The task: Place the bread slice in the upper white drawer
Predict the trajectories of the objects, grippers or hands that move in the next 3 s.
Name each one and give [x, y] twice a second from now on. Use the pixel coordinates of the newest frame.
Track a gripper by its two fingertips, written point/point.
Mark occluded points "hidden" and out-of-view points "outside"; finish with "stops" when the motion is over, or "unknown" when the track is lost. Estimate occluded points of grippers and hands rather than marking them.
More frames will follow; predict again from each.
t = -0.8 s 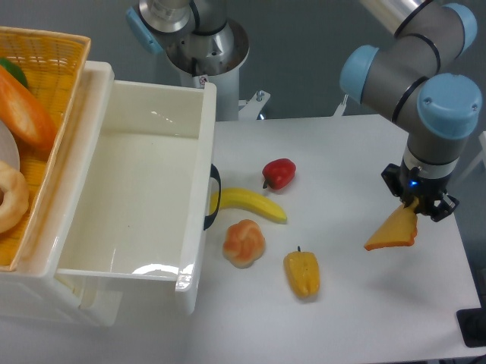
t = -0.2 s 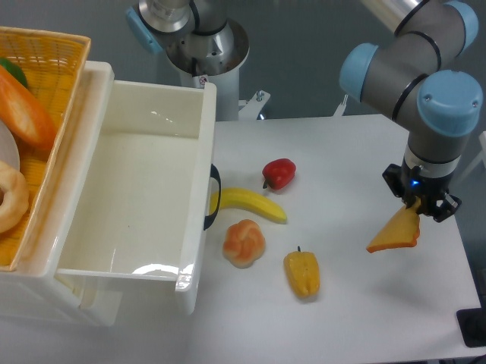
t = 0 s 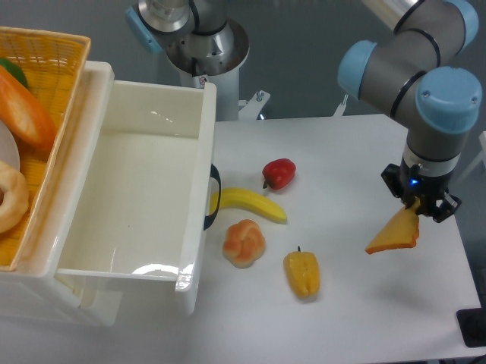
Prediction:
bread slice: [398, 233] [345, 217] [291, 201] [208, 181] [149, 175] [128, 188] [133, 196]
gripper: [418, 211]/[418, 211] [384, 200]/[384, 200] [314, 187]/[314, 187] [227, 153]/[227, 153] [148, 157]/[148, 157] [155, 166]/[119, 147] [167, 163]/[119, 140]

